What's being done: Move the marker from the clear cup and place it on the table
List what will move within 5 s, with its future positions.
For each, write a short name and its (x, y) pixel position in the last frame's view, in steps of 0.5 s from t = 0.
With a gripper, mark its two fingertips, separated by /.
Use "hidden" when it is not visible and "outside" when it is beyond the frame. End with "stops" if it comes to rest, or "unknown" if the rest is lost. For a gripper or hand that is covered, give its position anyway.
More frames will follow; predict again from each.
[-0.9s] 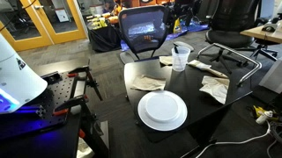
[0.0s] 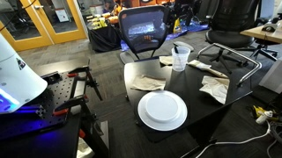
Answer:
gripper: (170, 32)/(187, 26) (170, 32)/(186, 26) (167, 36)/(183, 31) (170, 42)/(181, 39) (173, 45)/(182, 42) (178, 48)/(183, 46) (180, 51)/(186, 49) (179, 54)/(185, 53) (175, 55)/(180, 53) (177, 54)/(179, 53) (179, 52)/(182, 51)

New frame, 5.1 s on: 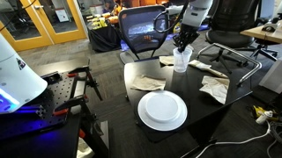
marker with black cap: (182, 57) (183, 44) (178, 32) (161, 35) (150, 39) (146, 47) (144, 54) (149, 60) (151, 66) (151, 69) (151, 69)
gripper: (180, 51)/(182, 50) (180, 37)/(183, 36) (171, 24)/(174, 22) (154, 25)/(157, 24) (142, 34)/(144, 32) (138, 42)/(140, 41) (139, 50)/(140, 48) (143, 58)/(145, 57) (147, 61)/(148, 59) (146, 62)/(151, 56) (149, 58)/(155, 50)

